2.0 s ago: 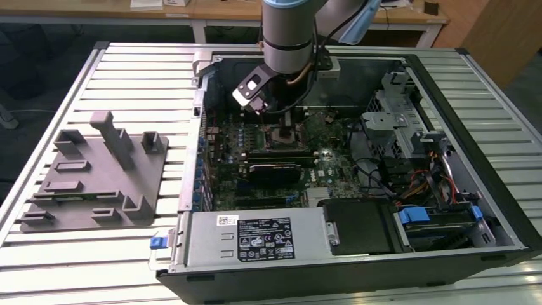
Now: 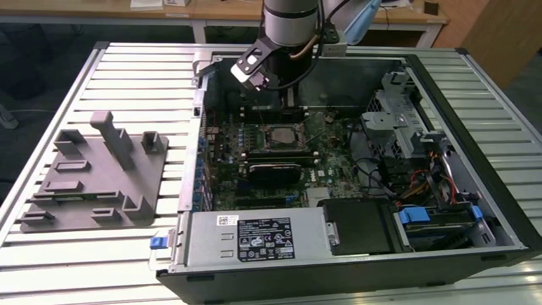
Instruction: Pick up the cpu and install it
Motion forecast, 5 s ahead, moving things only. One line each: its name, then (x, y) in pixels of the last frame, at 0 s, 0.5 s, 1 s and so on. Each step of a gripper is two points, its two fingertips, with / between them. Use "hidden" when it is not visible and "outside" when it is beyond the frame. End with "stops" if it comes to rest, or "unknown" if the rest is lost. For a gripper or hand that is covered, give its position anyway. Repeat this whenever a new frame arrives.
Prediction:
gripper: (286, 122)/(286, 121) (287, 121)/(287, 121) (287, 121)/(287, 121) (287, 121)/(287, 121) (290, 121)/(290, 121) (293, 121)/(293, 121) (300, 121)/(300, 121) (308, 121)/(308, 121) (311, 121)/(311, 121) (312, 120)/(312, 119) (319, 119)/(319, 119)

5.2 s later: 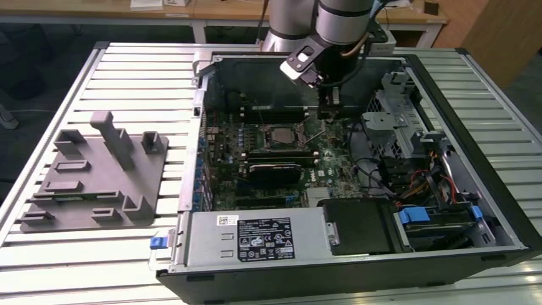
gripper: (322, 119)/(322, 119) (329, 119)/(329, 119) (332, 119)/(332, 119) (334, 121)/(334, 120) (333, 123)/(333, 123) (333, 124)/(333, 124) (332, 124)/(332, 124) (331, 124)/(331, 124) (329, 124)/(329, 124) (327, 124)/(327, 123) (321, 123)/(321, 123)

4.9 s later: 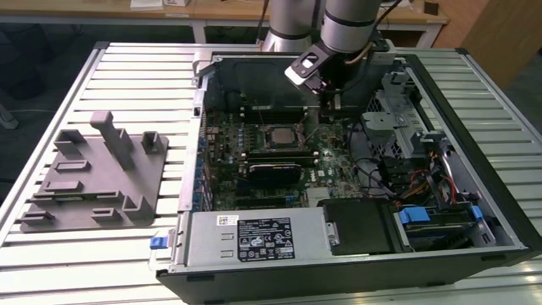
metal CPU socket retention frame: (308, 125) (304, 124) (295, 128) (283, 136) stops
gripper: (322, 123)/(322, 123) (313, 123)/(313, 123) (306, 123)/(306, 123) (301, 123)/(301, 123) (301, 123)/(301, 123) (296, 123)/(296, 123) (295, 123)/(295, 123) (295, 125)/(295, 125) (294, 128)/(294, 128) (292, 129)/(292, 129) (290, 130)/(290, 130)

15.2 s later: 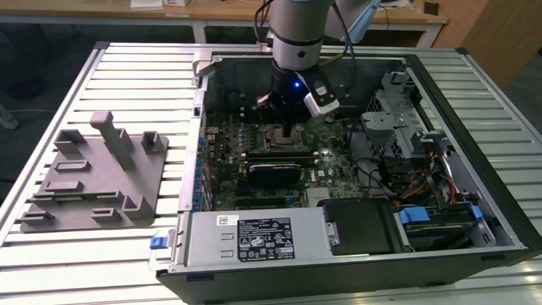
gripper: (287, 136)/(286, 136) (285, 137)/(285, 137) (281, 138)/(280, 138) (276, 138)/(275, 138) (273, 139)/(272, 139) stops

